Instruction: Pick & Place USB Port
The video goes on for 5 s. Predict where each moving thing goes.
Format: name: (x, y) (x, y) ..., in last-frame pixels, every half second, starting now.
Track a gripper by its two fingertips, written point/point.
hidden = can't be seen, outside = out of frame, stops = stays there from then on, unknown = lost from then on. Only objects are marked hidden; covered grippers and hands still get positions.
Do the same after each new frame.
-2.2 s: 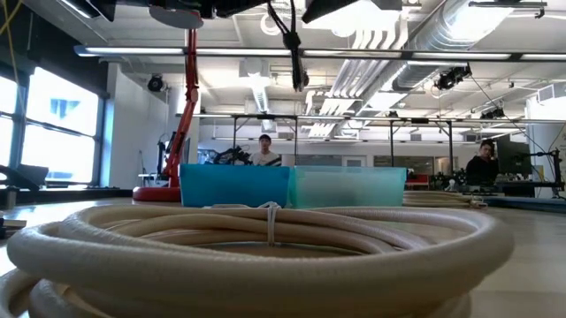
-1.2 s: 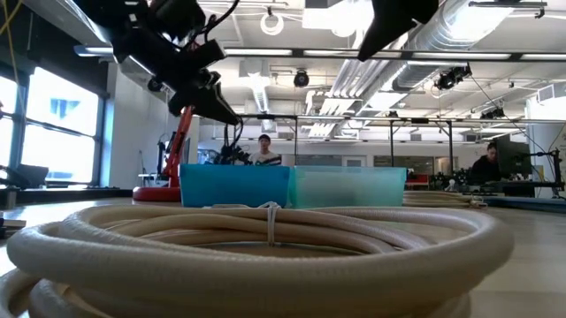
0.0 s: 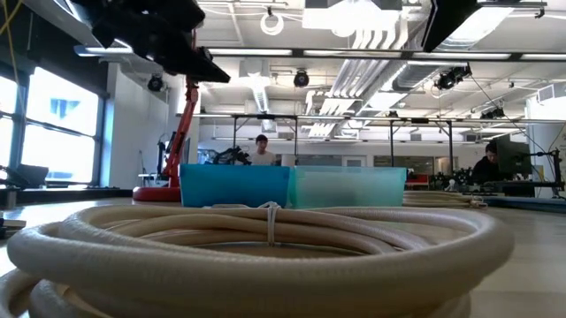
thick black bundled USB cable: (7, 227) (7, 227) (7, 227) (7, 227) (7, 227) (7, 227) (7, 227) (10, 227) (13, 227) (22, 221) (41, 210)
robot's left gripper: (228, 80)/(220, 76) (187, 85)/(169, 74) (184, 72)/(163, 60) (174, 71)/(156, 56) (92, 68)/(69, 35) outside outside outside outside (8, 216)/outside (65, 201)/(9, 214)
robot's right gripper: (427, 52)/(425, 46) (443, 24)/(441, 21) (450, 11)/(450, 9) (443, 5)/(442, 2) (446, 6)/(444, 5) (446, 6)/(444, 6) (445, 5)/(443, 5) (441, 1)/(440, 2) stops

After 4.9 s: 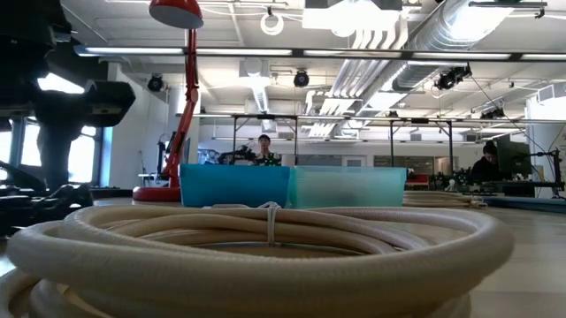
thick black bundled USB cable: (39, 210) (50, 209) (60, 207) (61, 207) (65, 206) (74, 206) (141, 175) (212, 23) (229, 6) hidden hidden
robot's left gripper: (59, 202)/outside (40, 204)/(35, 205) (74, 110)/(74, 110) (78, 143)/(65, 143) (93, 174)/(31, 180) (75, 225)/(38, 234) (124, 181)/(114, 184) (219, 28)/(217, 31) outside outside outside
robot's right gripper: outside/(438, 1) outside/(436, 3) (422, 13)/(417, 15) (423, 10)/(417, 14) (425, 9)/(418, 14) (425, 8)/(418, 13) outside/(420, 8) outside outside outside outside

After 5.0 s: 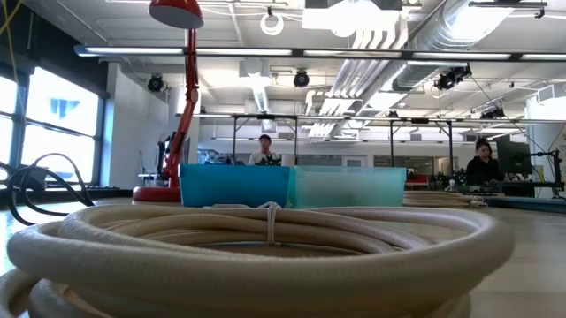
thick black bundled USB cable: hidden hidden hidden hidden (376, 21) (365, 54) (339, 37) (352, 5) (355, 1) stops
robot's left gripper: outside outside outside outside (297, 9)/(293, 26) (256, 49)/(246, 65) (244, 49)/(235, 68) (294, 18)/(290, 30) outside outside outside
robot's right gripper: outside outside outside outside outside (354, 44)/(354, 44) (335, 13)/(334, 14) outside outside outside outside

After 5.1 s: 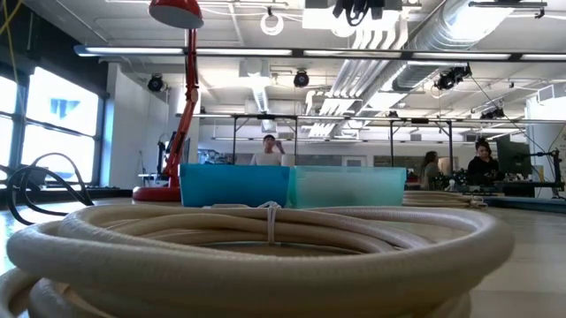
thick black bundled USB cable: (357, 4) (353, 4) (355, 6) (339, 21) (321, 44) (298, 74) (275, 104) (256, 128) hidden hidden hidden
robot's left gripper: outside outside outside (362, 16)/(361, 16) (337, 47)/(336, 49) (270, 79)/(269, 81) (259, 113)/(258, 115) (260, 143)/(260, 144) (260, 143)/(259, 149) (245, 152)/(240, 160) (190, 158)/(168, 152)
robot's right gripper: outside outside outside outside outside outside/(474, 14) (497, 7)/(480, 21) (492, 14)/(477, 25) (486, 12)/(473, 23) (486, 12)/(472, 22) (484, 20)/(472, 30)

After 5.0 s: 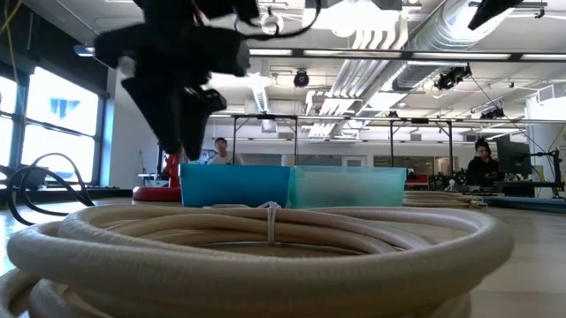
loosely looped black cable: (39, 189) (44, 189) (61, 191) (77, 192) (116, 181) (198, 145) (238, 141) (241, 160) hidden hidden hidden
robot's left gripper: (193, 159)/(172, 153) (177, 148)/(163, 152) (129, 220)/(109, 228) (122, 227)/(118, 229) (165, 191)/(162, 193) (242, 130)/(241, 131) (245, 151)/(244, 152) (247, 166)/(246, 169) (243, 162)/(239, 170) (222, 132)/(208, 140) (229, 77)/(214, 92)
robot's right gripper: (484, 16)/(472, 26) (477, 48)/(463, 55) (475, 29)/(456, 41) (477, 26)/(457, 39) (474, 26)/(455, 39) (469, 19)/(451, 33) (469, 20)/(452, 34) (475, 29)/(457, 43) (476, 39)/(461, 52) (462, 78)/(462, 77) (449, 107)/(453, 102)

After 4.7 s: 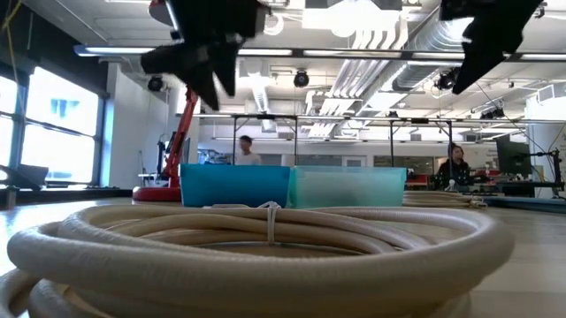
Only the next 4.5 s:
coiled beige USB cable: (440, 200) (440, 200) (440, 200) (440, 200) (443, 188) (457, 138) (470, 69) (452, 39) (454, 13) (452, 7)
robot's left gripper: (231, 99)/(217, 112) (224, 77)/(210, 92) (225, 77)/(211, 92) (223, 81)/(207, 95) (221, 83)/(207, 96) (224, 79)/(211, 94) (251, 63)/(243, 80) (282, 40)/(274, 60) outside/(357, 8) outside
robot's right gripper: (454, 92)/(456, 87) (438, 116)/(443, 113) (442, 168)/(440, 163) (444, 210)/(443, 204) (444, 211)/(444, 210) (451, 140)/(451, 140) (483, 54)/(482, 54) outside outside outside

